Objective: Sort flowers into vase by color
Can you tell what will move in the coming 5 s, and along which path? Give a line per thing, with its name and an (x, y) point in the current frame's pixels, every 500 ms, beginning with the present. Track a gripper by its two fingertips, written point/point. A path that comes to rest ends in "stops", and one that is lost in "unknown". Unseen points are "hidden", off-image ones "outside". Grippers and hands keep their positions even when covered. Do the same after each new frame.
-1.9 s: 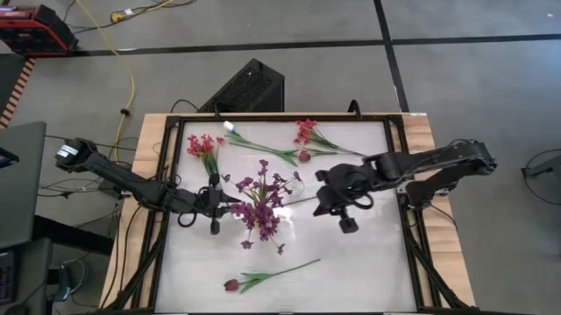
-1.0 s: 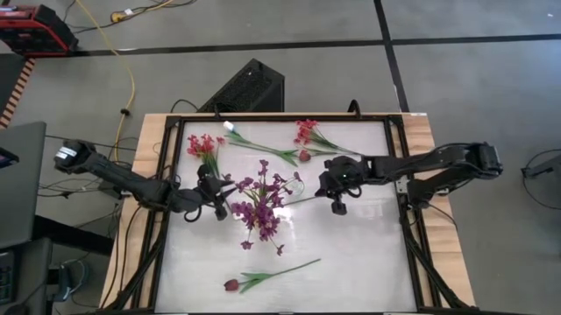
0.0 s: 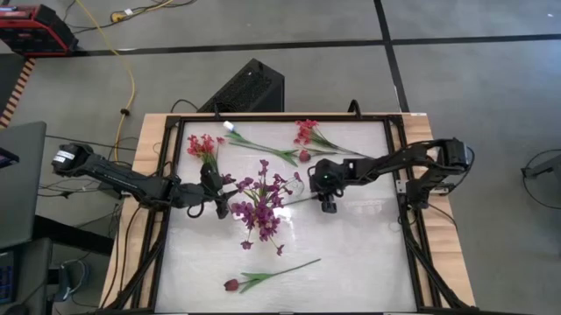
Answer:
robot's left gripper: (236, 181)/(240, 189) (236, 180)/(239, 189) (235, 181)/(239, 189) (234, 181)/(237, 189) (233, 180)/(237, 188) (233, 180)/(237, 188) (235, 160)/(238, 167) (251, 150)/(253, 157) (258, 144)/(258, 150) stops
robot's right gripper: (312, 200)/(312, 193) (317, 205)/(316, 197) (318, 207)/(318, 207) (329, 210)/(329, 210) (331, 207)/(330, 206) (330, 208)/(330, 206) (328, 210)/(328, 202) (326, 211)/(326, 201) (328, 218)/(328, 209) (336, 219)/(335, 209) (335, 220)/(335, 210)

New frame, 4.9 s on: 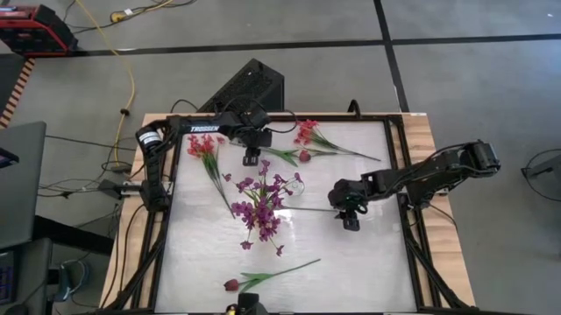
dark red tulip: (276, 151) (276, 151) (276, 151) (276, 151) (276, 151) (276, 151) (276, 151) (276, 151) (274, 150) (275, 146) (271, 128)
white tulip: (252, 143) (252, 143) (252, 143) (251, 143) (251, 143) (250, 143) (250, 144) (250, 144) (248, 146) (246, 154) (247, 159)
robot's left gripper: (259, 147)/(258, 153) (254, 151)/(253, 157) (252, 152)/(251, 157) (253, 149)/(253, 152) (250, 145)/(249, 150) (253, 143)/(253, 148) (259, 144)/(258, 149) (259, 145)/(258, 150) (254, 150)/(254, 153) (256, 155)/(256, 155) (258, 138)/(258, 138)
robot's right gripper: (335, 219)/(334, 209) (336, 224)/(336, 214) (335, 227)/(334, 217) (336, 231)/(336, 222) (336, 230)/(335, 220) (334, 230)/(333, 220) (334, 230)/(333, 220) (334, 229)/(333, 220) (332, 229)/(331, 219) (333, 230)/(332, 221) (327, 233)/(325, 223)

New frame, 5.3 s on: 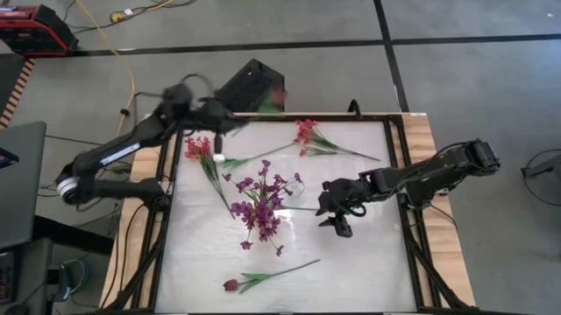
dark red tulip: (259, 107) (180, 96) (196, 124) (242, 193) (223, 261) (194, 202) (211, 191) (228, 180) (239, 175) (252, 176) (251, 182)
robot's left gripper: (247, 121)/(247, 121) (212, 125)/(212, 125) (232, 156)/(232, 156) (264, 207)/(264, 207) (245, 248)/(245, 248) (209, 205)/(209, 205) (211, 186)/(211, 186) (235, 189)/(235, 189) (250, 194)/(250, 194) (257, 195)/(257, 195) (255, 194)/(255, 194)
robot's right gripper: (319, 227)/(317, 216) (319, 226)/(315, 215) (320, 235)/(314, 223) (323, 238)/(317, 226) (328, 243)/(322, 232) (327, 244)/(320, 232) (318, 230)/(313, 219) (312, 220)/(308, 209) stops

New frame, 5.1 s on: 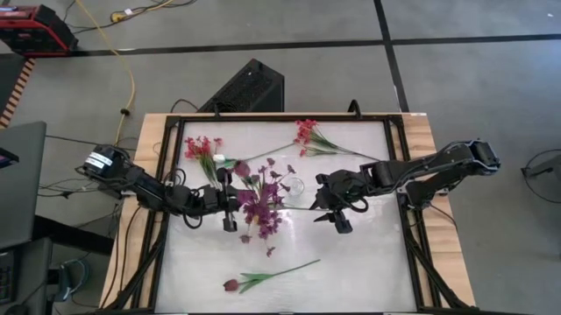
dark red tulip: (250, 184) (248, 184) (250, 185) (262, 189) (237, 172) (213, 155) (195, 142) (206, 147) (212, 151) (213, 154) (212, 157)
robot's left gripper: (254, 193)/(254, 193) (254, 193)/(254, 193) (256, 196)/(256, 196) (257, 194)/(257, 194) (236, 188)/(236, 188) (207, 180)/(207, 180) (228, 159)/(228, 159) (235, 162)/(235, 162) (235, 161)/(235, 161) (243, 157)/(245, 164) (240, 159)/(242, 166)
robot's right gripper: (315, 222)/(311, 210) (315, 221)/(311, 210) (315, 221)/(311, 210) (314, 221)/(310, 210) (311, 222)/(307, 210) (292, 201)/(287, 185) (249, 171)/(247, 157) (239, 174)/(237, 160) (238, 166)/(238, 165) (243, 165)/(243, 164) (245, 166)/(245, 166)

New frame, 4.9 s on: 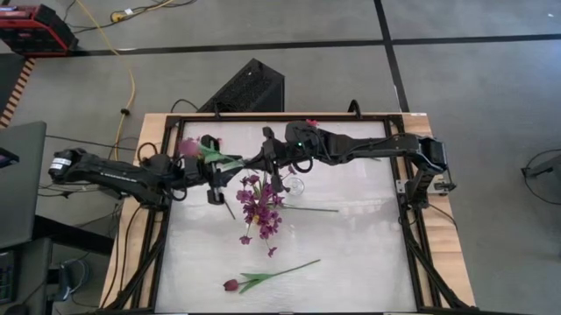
dark red tulip: (213, 157) (210, 157) (182, 151) (190, 164) (197, 178) (204, 189) (210, 190) (215, 191) (224, 191) (237, 189) (253, 194)
robot's left gripper: (241, 159)/(242, 167) (239, 160)/(239, 161) (221, 155)/(221, 155) (209, 184)/(209, 184) (226, 200)/(226, 200) (235, 199)/(235, 199) (239, 196)/(239, 196) (241, 197)/(241, 197) (243, 199)/(243, 199) (256, 197)/(256, 197) (262, 202)/(262, 202)
robot's right gripper: (245, 166)/(245, 166) (245, 167)/(245, 165) (265, 169)/(262, 156) (301, 185)/(297, 173) (296, 193)/(292, 183) (296, 193)/(292, 183) (296, 193)/(292, 183) (296, 194)/(292, 183) (296, 194)/(292, 183) (300, 199)/(296, 189) (305, 205)/(301, 195)

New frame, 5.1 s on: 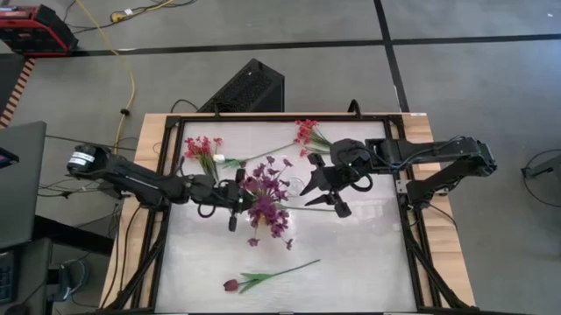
dark red tulip: (263, 277) (263, 277) (263, 277) (263, 277) (263, 277) (263, 277) (263, 277) (264, 276) (270, 265) (297, 220) (328, 176)
robot's left gripper: (264, 204)/(264, 204) (269, 209)/(269, 209) (263, 206)/(262, 212) (253, 200)/(252, 208) (239, 197)/(238, 204) (236, 211)/(235, 218) (241, 213)/(241, 219) (241, 221)/(240, 228) (242, 213)/(242, 220) (245, 208)/(244, 215) (250, 205)/(249, 212)
robot's right gripper: (306, 206)/(302, 196) (309, 219)/(305, 210) (315, 252)/(310, 243) (302, 264)/(298, 255) (284, 270)/(279, 262) (285, 272)/(282, 262) (278, 278)/(276, 268) (282, 278)/(281, 270) (282, 277)/(282, 276) (307, 225)/(307, 225) (308, 186)/(308, 186)

